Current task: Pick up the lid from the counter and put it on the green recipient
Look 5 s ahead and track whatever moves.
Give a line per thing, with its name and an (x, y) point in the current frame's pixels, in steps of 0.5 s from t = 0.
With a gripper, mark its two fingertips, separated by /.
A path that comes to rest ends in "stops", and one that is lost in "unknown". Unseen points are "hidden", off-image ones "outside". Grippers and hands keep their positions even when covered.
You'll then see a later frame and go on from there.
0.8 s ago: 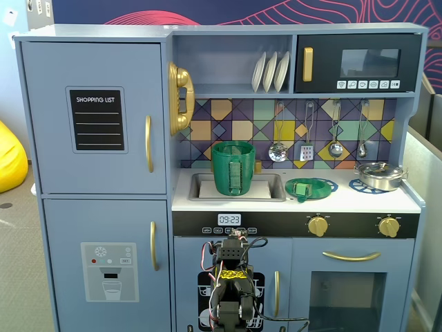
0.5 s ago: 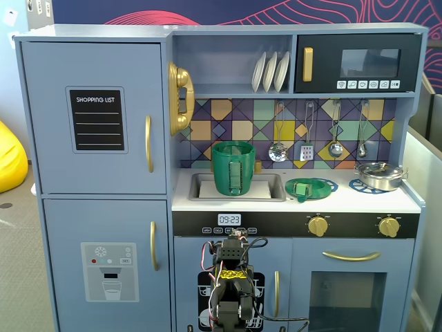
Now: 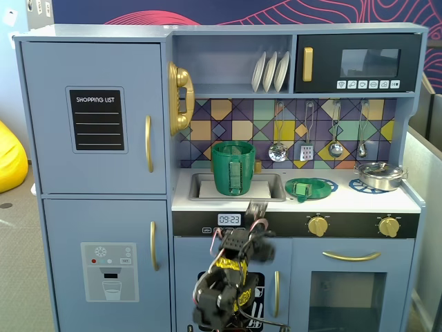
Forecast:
green round lid: (308, 189) (308, 189) (308, 189) (308, 188) (294, 163) (264, 145) (236, 134) (234, 141) (234, 146) stops
black robot gripper: (261, 243)/(272, 246) (286, 196)/(306, 198) (293, 191)/(311, 192) (299, 188)/(309, 189) (288, 162)/(296, 163) (259, 145)/(267, 146) (232, 135)/(241, 135) (230, 142)/(239, 142) (227, 146)/(241, 146) (223, 153)/(241, 153) (227, 189)/(239, 189)

